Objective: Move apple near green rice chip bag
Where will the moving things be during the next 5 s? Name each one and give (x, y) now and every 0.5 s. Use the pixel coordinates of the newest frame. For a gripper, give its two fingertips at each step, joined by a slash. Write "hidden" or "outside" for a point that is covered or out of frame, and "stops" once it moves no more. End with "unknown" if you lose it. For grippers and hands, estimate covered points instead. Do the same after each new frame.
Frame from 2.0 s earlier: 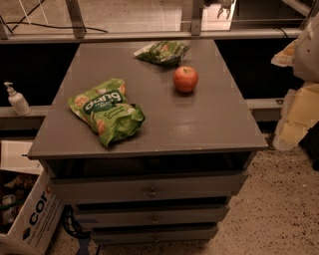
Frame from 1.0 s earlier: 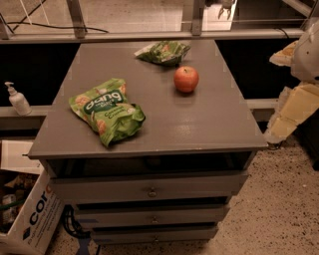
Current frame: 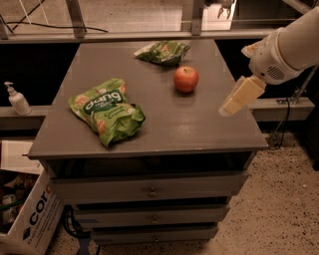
red apple: (185, 79) (185, 79) (185, 79) (185, 79) (185, 79) (185, 79) (185, 79) (187, 77) (188, 78) (184, 87) (180, 95)
robot gripper: (223, 113)/(243, 51) (214, 109)/(235, 51) (204, 105)/(226, 52) (193, 99)/(216, 53) (187, 97)/(210, 57) (181, 95)/(205, 61) (175, 89)/(187, 68) (177, 85)/(184, 69) (179, 86)/(185, 69) (176, 96)/(181, 76) (173, 105)/(176, 83)

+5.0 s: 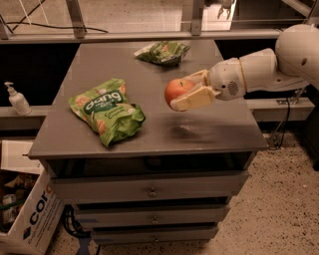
red apple: (180, 95) (176, 96) (168, 104) (160, 111) (155, 117) (150, 122) (149, 125) (143, 127) (141, 128) stops
robot gripper: (173, 105)/(176, 83) (169, 106)/(172, 84) (162, 114)/(163, 92) (155, 122)/(155, 100) (151, 129)/(149, 105) (147, 135)/(143, 110) (145, 138)/(141, 112) (143, 145)/(136, 112) (144, 153)/(134, 108) (151, 156)/(139, 98) (165, 149)/(156, 88)

